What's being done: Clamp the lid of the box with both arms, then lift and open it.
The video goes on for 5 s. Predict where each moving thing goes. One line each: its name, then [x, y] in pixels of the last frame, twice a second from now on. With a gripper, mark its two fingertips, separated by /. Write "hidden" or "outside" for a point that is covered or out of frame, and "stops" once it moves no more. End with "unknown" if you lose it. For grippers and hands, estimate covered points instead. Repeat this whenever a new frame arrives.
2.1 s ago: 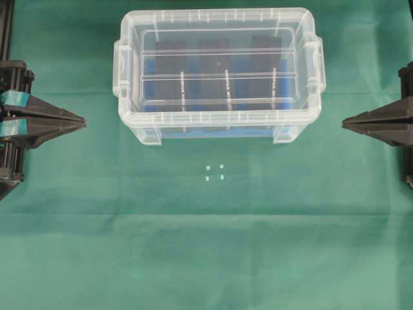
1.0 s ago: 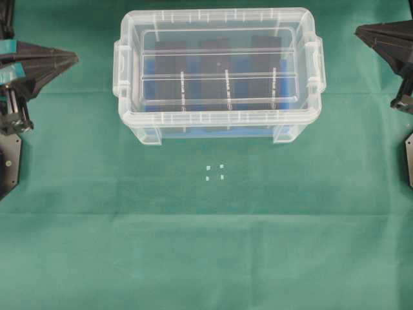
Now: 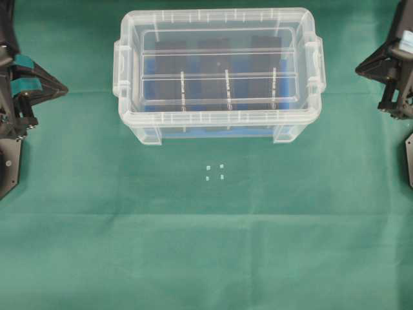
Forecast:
robot's left gripper: [65, 85]/[65, 86] [64, 85]/[64, 85] [84, 85]/[84, 86] [91, 84]/[91, 85] [99, 81]/[99, 82] [98, 83]/[98, 83] [113, 78]/[113, 79] [120, 77]/[120, 77] stops
robot's right gripper: [363, 64]/[363, 62] [366, 66]/[367, 65] [355, 69]/[356, 68] [351, 70]/[351, 69] [351, 68]/[352, 66] [350, 67]/[350, 66] [336, 65]/[336, 63] [318, 62]/[318, 61] stops

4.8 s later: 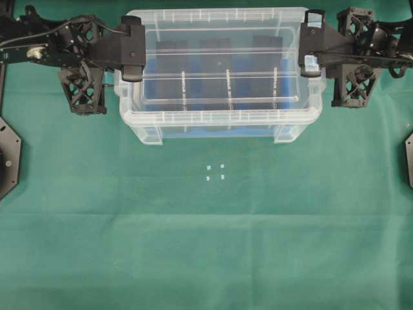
clear plastic box lid: [221, 65] [221, 65] [221, 65] [219, 65] [219, 64] [221, 60] [220, 57] [220, 73] [219, 110] [218, 151] [215, 189]
robot's left gripper: [123, 76]/[123, 77] [122, 77]/[122, 77] [121, 77]/[121, 78] [119, 77]/[119, 78] [117, 76]/[117, 77] [118, 73]/[118, 74] [114, 72]/[114, 73] [113, 84]/[113, 85] [114, 119]/[114, 120] [112, 161]/[112, 162] [107, 193]/[107, 194]
robot's right gripper: [318, 62]/[318, 61] [318, 56]/[318, 55] [318, 55]/[318, 53] [315, 52]/[315, 50] [314, 50]/[315, 48] [318, 45]/[319, 43] [319, 38]/[319, 36] [319, 54]/[319, 52] [317, 88]/[318, 86] [321, 132]/[321, 130] [320, 170]/[320, 168]

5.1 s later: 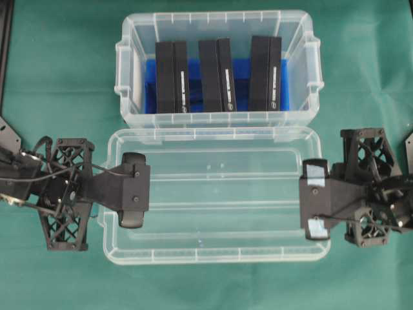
clear plastic box lid: [215, 195] [216, 204] [218, 206] [215, 207] [214, 205] [211, 206] stops
robot's left gripper: [106, 198]/[106, 199] [105, 205]/[105, 205] [117, 208]/[117, 208] [120, 208]/[120, 209] [122, 209]/[122, 210] [110, 203]/[110, 203] [96, 204]/[96, 204] [101, 226]/[101, 227] [113, 253]/[113, 254] [128, 224]/[128, 225] [125, 149]/[125, 150]
robot's right gripper: [319, 175]/[319, 173] [316, 187]/[317, 185] [314, 190]/[314, 189] [306, 202]/[306, 200] [304, 198]/[305, 197] [311, 195]/[311, 193] [323, 194]/[323, 193] [316, 208]/[317, 206] [304, 223]/[304, 221] [296, 172]/[296, 170] [309, 83]/[310, 81]

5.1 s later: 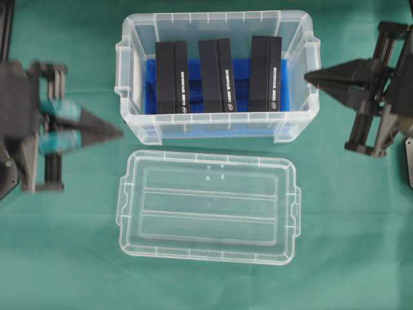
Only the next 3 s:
robot's left gripper: [120, 128]/[120, 129] [106, 67]/[106, 68] [111, 76]/[111, 77] [111, 85]/[112, 85] [111, 85]/[111, 86] [111, 85]/[111, 86] [112, 94]/[112, 94]
robot's right gripper: [311, 71]/[312, 69] [325, 21]/[326, 19] [323, 39]/[324, 37] [320, 59]/[321, 57] [320, 59]/[321, 57] [318, 61]/[319, 59] [316, 64]/[317, 62]

